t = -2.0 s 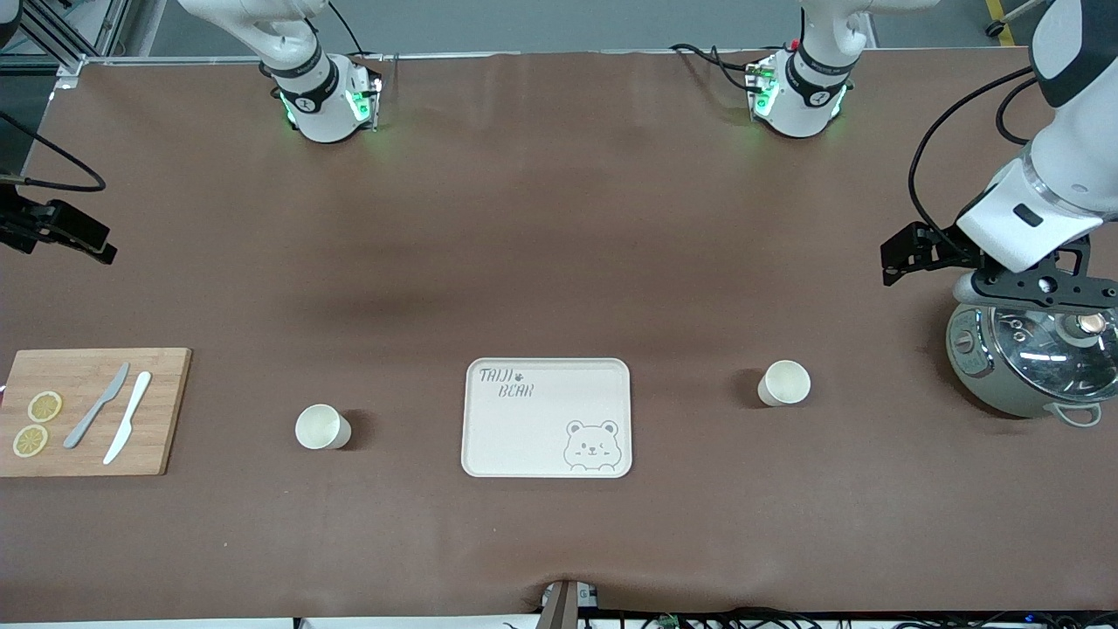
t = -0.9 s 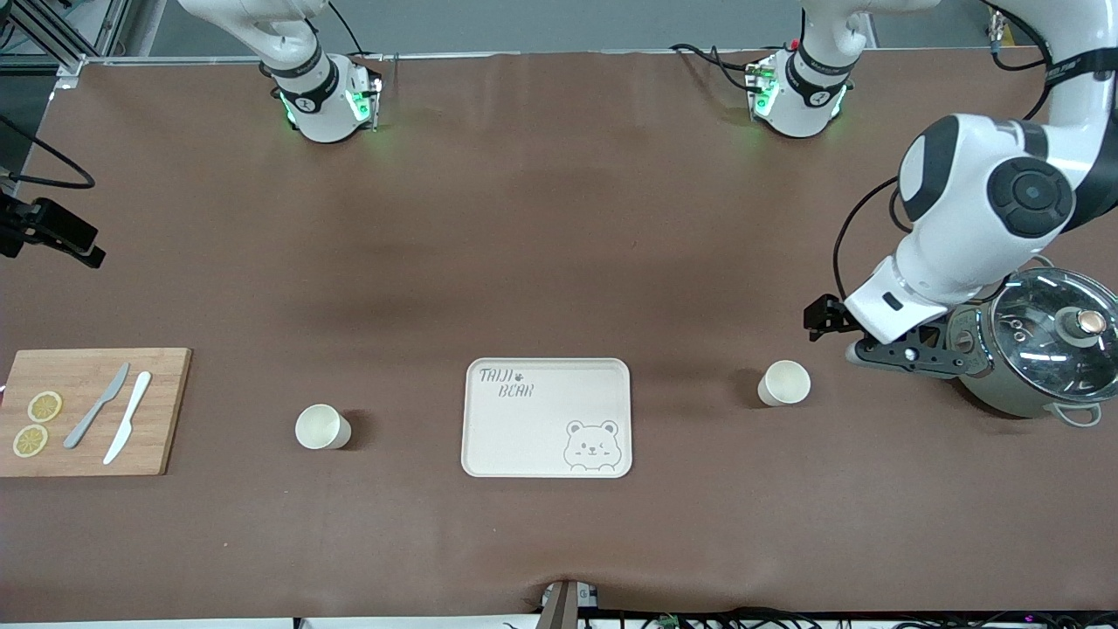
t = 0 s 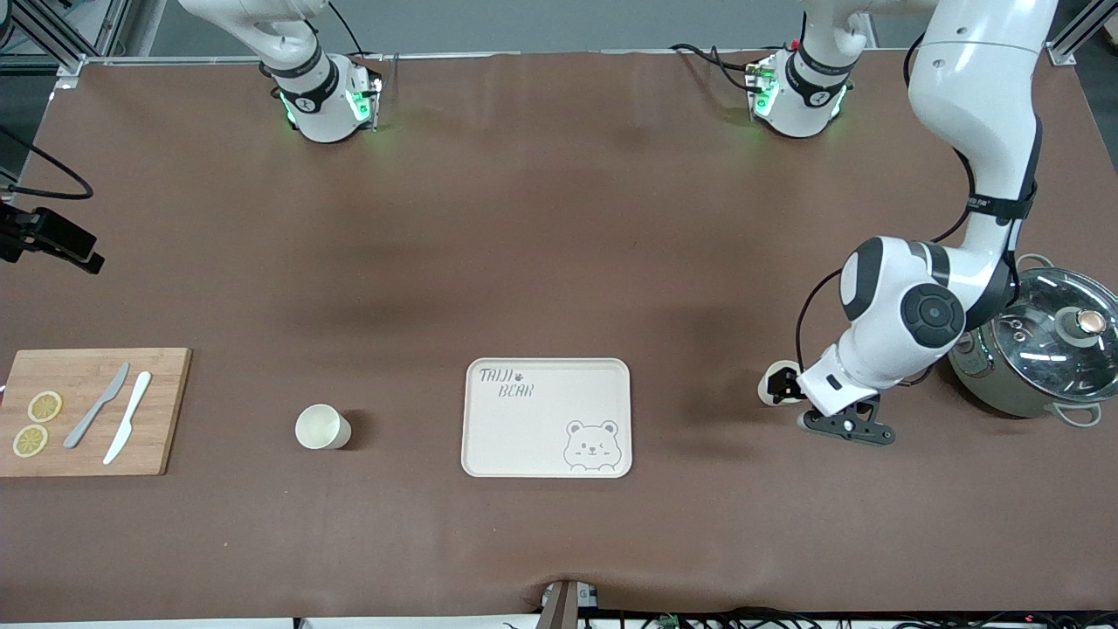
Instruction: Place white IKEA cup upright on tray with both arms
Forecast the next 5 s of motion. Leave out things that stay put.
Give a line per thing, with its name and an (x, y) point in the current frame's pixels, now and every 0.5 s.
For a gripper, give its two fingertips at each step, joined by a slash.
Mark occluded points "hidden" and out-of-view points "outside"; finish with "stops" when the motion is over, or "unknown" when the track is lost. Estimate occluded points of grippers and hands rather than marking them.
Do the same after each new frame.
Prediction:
white cup: (783, 383) (783, 383) (783, 383) (783, 383) (783, 383) (783, 383) (775, 389) (727, 400) (635, 394) (604, 392) (588, 390)
robot's left gripper: (776, 399)/(828, 410) (789, 398)/(840, 409) (795, 384)/(844, 396) (791, 381)/(840, 392) (784, 382)/(831, 393) (781, 387)/(816, 395) (792, 397)/(794, 398) (744, 410)/(746, 410) (652, 403)/(654, 403) (590, 396)/(591, 396) (590, 397)/(591, 397)
robot's right gripper: (24, 257)/(98, 267) (13, 255)/(86, 266) (15, 256)/(91, 264) (51, 280)/(121, 289) (102, 343)/(158, 355) (193, 373)/(242, 389) (226, 399)/(273, 414) (242, 416)/(287, 429) (258, 419)/(302, 432) (269, 417)/(312, 428) (284, 422)/(326, 431)

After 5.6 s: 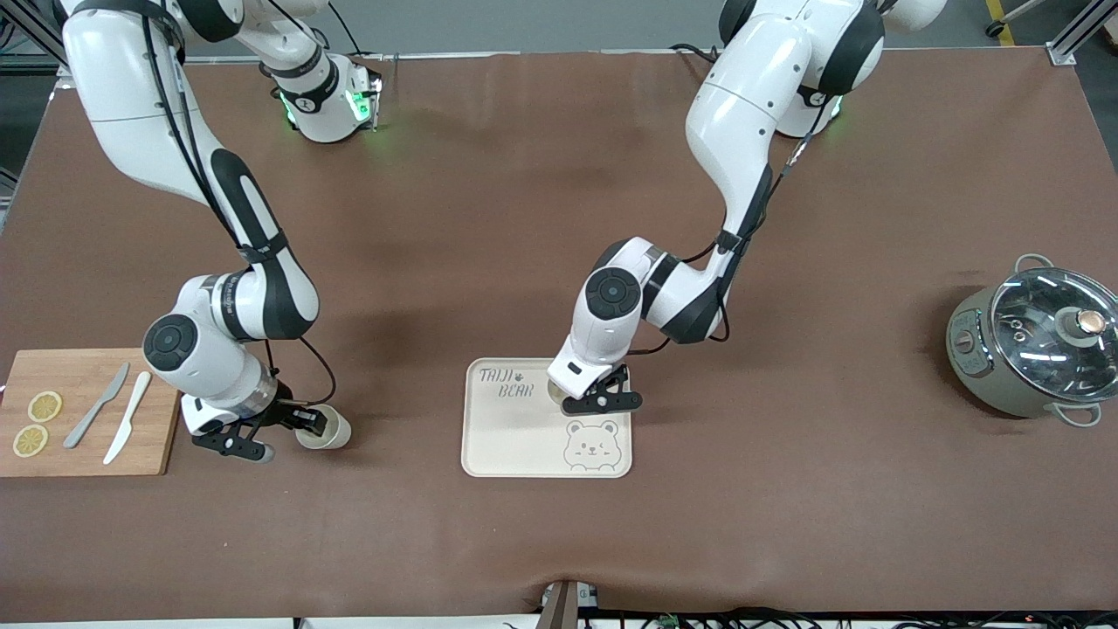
white cup: (321, 426) (320, 429) (308, 440) (337, 456) (383, 449) (430, 435) (477, 421) (487, 418) stops
robot's left gripper: (582, 391)/(584, 391) (579, 393)/(591, 392) (570, 393)/(614, 388) (592, 393)/(643, 385) (695, 397)/(755, 393) (817, 404)/(881, 401) (904, 388)/(972, 389) (938, 283)/(1014, 288) (929, 209)/(1005, 217) (922, 206)/(998, 215) (928, 213)/(1006, 220)
robot's right gripper: (292, 425)/(321, 432) (307, 429)/(308, 429) (298, 434)/(300, 434) (306, 451)/(307, 452) (414, 427)/(415, 428) (457, 420)/(458, 421) (477, 414)/(478, 415) (453, 417)/(478, 431) (322, 363)/(376, 385) (71, 252)/(138, 267) (29, 248)/(95, 264)

